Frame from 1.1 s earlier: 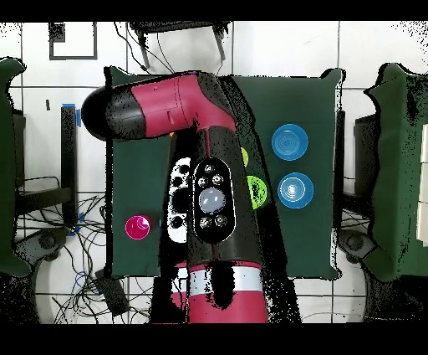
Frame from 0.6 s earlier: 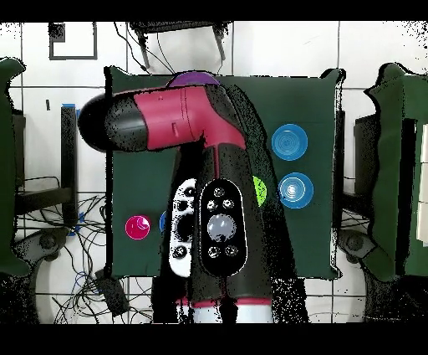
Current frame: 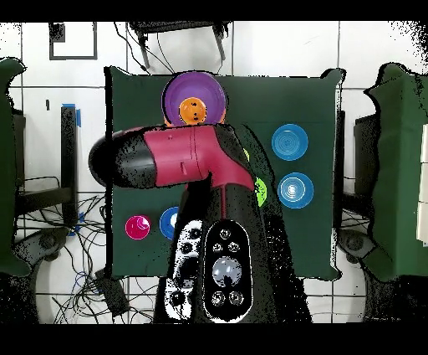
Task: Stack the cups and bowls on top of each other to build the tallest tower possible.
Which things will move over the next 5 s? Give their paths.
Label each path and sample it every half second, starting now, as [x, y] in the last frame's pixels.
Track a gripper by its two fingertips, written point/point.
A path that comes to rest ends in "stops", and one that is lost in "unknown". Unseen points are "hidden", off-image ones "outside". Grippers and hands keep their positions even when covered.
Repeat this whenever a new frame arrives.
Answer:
gripper: [172, 132]/[188, 134] [179, 144]/[194, 145] [188, 153]/[202, 155] [193, 166]/[207, 167] [189, 180]/[203, 182] [184, 197]/[196, 200] [179, 200]/[191, 204] [171, 201]/[182, 205] [168, 198]/[179, 203] stops

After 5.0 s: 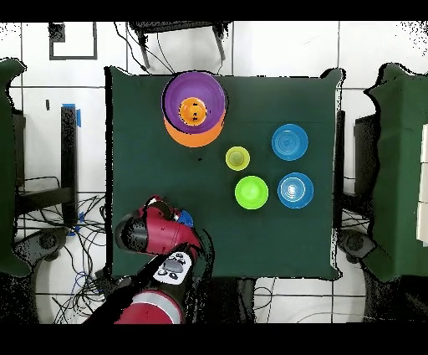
dark blue cup: [177, 225] [177, 229] [179, 230] [182, 231] [183, 232] [183, 232] [183, 232] [183, 232] [183, 233] [185, 234] [187, 236]
gripper: [168, 199]/[178, 207] [169, 202]/[178, 210] [165, 205]/[174, 213] [158, 206]/[167, 214] [159, 207]/[168, 215] [164, 206]/[173, 214] [167, 211]/[176, 219] [172, 219]/[181, 227] [173, 219]/[181, 227] [172, 221]/[178, 227] [176, 226]/[176, 226]

